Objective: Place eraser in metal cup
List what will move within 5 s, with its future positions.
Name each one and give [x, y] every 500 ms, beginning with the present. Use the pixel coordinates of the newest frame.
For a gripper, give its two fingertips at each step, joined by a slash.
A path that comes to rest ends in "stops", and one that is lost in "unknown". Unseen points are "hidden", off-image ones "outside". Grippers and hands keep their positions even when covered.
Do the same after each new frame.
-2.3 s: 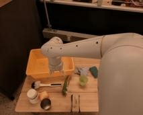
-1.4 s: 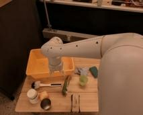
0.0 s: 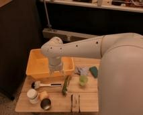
robot's right gripper: [51, 76]/[65, 74] [51, 76]/[65, 74] [51, 76]/[65, 74] [51, 76]/[65, 74] [51, 76]/[65, 74] [54, 75]/[68, 75] [62, 78]/[76, 78] [64, 79]/[78, 80] [64, 82]/[78, 82] [69, 90]/[82, 90] [69, 95]/[82, 95]

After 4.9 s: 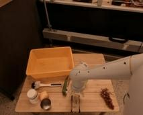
wooden whiteboard eraser: [76, 104] [75, 104] [75, 103] [70, 101] [62, 97] [55, 95] [51, 100] [47, 103] [46, 105] [47, 105] [47, 105]
robot's right gripper: [69, 95]/[82, 94] [69, 97]/[82, 96] [71, 97]/[75, 97] [71, 93]/[72, 93] [60, 86]/[61, 86] [56, 88]/[57, 87] [51, 94]/[52, 93] [48, 96]/[49, 95] [46, 99]/[47, 98] [46, 100]/[47, 100] [47, 98]/[48, 97]

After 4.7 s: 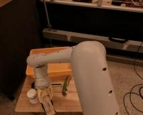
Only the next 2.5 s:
robot's right gripper: [47, 100]/[48, 99] [46, 97]/[47, 96] [44, 99]/[46, 98] [39, 102]/[49, 94] [34, 105]/[50, 93] [32, 102]/[49, 91]

